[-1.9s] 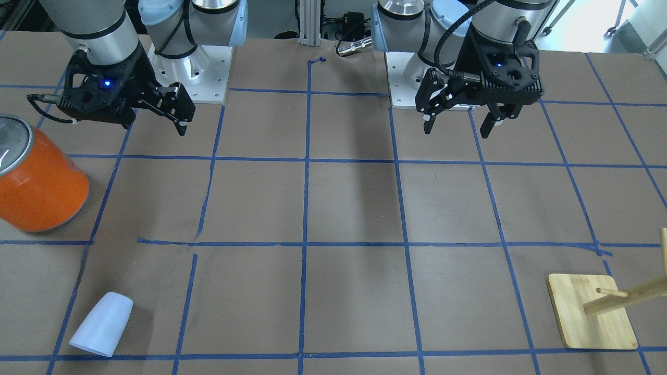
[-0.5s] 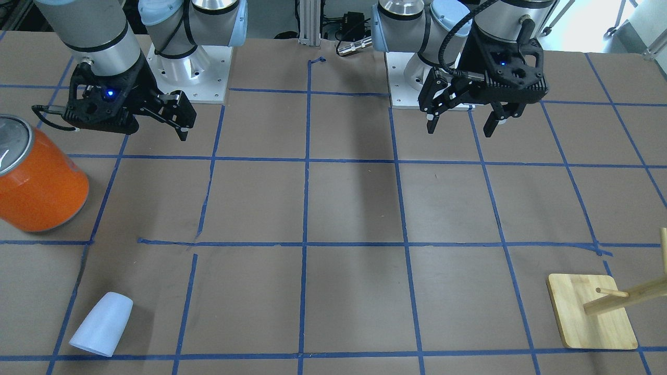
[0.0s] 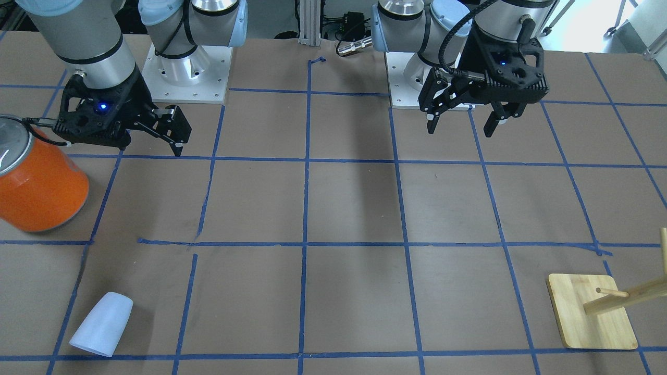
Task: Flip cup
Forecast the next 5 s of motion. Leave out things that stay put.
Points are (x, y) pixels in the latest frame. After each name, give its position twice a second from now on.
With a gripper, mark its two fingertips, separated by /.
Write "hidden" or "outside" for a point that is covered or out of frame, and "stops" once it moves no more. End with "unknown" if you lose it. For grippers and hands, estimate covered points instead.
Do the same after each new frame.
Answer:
light blue cup: (102, 324) (102, 324) (102, 324) (102, 324) (102, 324) (102, 324) (102, 324) (133, 321) (202, 313) (272, 306) (319, 293)
robot's right gripper: (179, 153)/(128, 147) (178, 176)/(128, 170) (154, 217)/(106, 212) (145, 275)/(99, 271) (131, 304)/(87, 298) (123, 318)/(78, 312) (126, 325)/(81, 319) (120, 328)/(82, 325) (149, 323)/(108, 331) (257, 304)/(223, 326) (331, 272)/(317, 301)

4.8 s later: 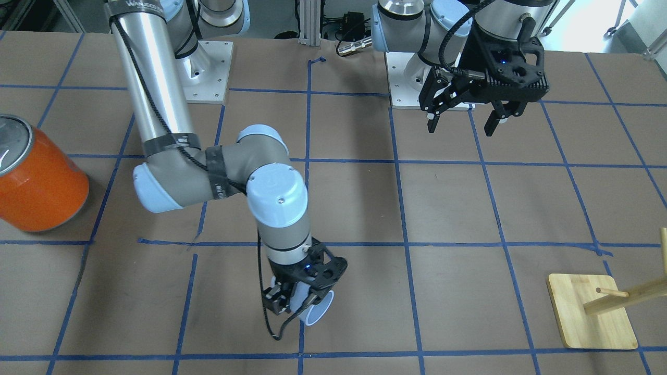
light blue cup: (312, 302) (330, 280) (346, 260) (346, 260) (347, 260) (349, 258) (351, 258) stops
robot's left gripper: (484, 134)/(432, 131) (485, 133)/(433, 130) (485, 133)/(433, 130) (485, 133)/(433, 129) (484, 133)/(432, 129) (484, 134)/(432, 131) (492, 137)/(441, 135) (500, 142)/(449, 140) (488, 169)/(445, 165) (432, 211)/(399, 204) (402, 242)/(376, 236)
robot's right gripper: (306, 284)/(282, 310) (344, 261)/(339, 290) (341, 250)/(343, 278) (341, 250)/(344, 277) (342, 249)/(345, 277) (345, 248)/(348, 276) (348, 243)/(352, 277) (339, 243)/(332, 279) (255, 255)/(214, 286) (199, 228)/(143, 244) (163, 224)/(102, 234)

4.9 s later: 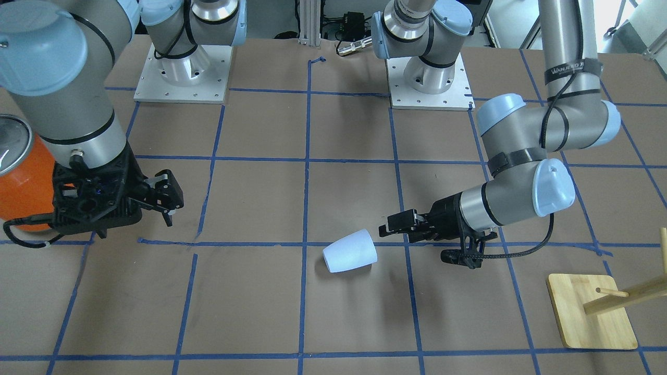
light blue cup: (351, 253) (351, 253) (350, 253) (353, 259) (375, 278) (388, 291) (383, 294) (383, 299) (403, 315) (425, 325) (449, 316)
robot's left gripper: (406, 237)/(379, 232) (382, 252)/(360, 246) (357, 253)/(348, 250) (352, 253)/(350, 253) (364, 266)/(362, 266) (384, 293)/(382, 293) (383, 295)/(381, 295) (361, 292)/(359, 292) (363, 301)/(361, 301) (418, 320)/(416, 319) (465, 308)/(463, 308)
robot's right gripper: (169, 223)/(109, 234) (150, 223)/(89, 227) (163, 215)/(103, 216) (172, 210)/(113, 212) (178, 205)/(121, 207) stops

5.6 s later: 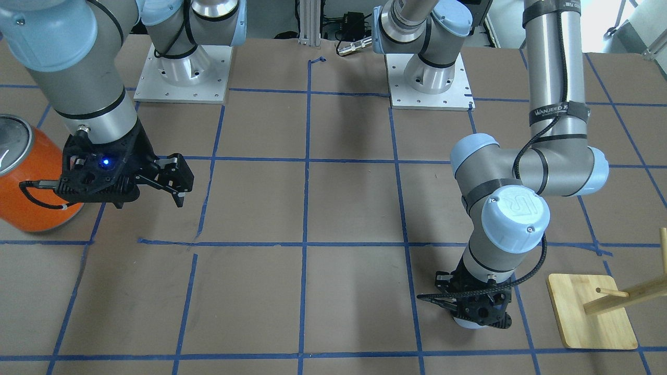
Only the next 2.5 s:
robot's left gripper: (464, 306)/(458, 304) (487, 292)/(450, 284) (508, 224)/(453, 214) (492, 166)/(434, 159) (476, 157)/(421, 154) (471, 146)/(418, 143)
robot's right gripper: (180, 204)/(125, 205) (182, 203)/(127, 204) (181, 195)/(127, 196) (183, 158)/(128, 159) (182, 144)/(128, 145) (181, 151)/(128, 152)

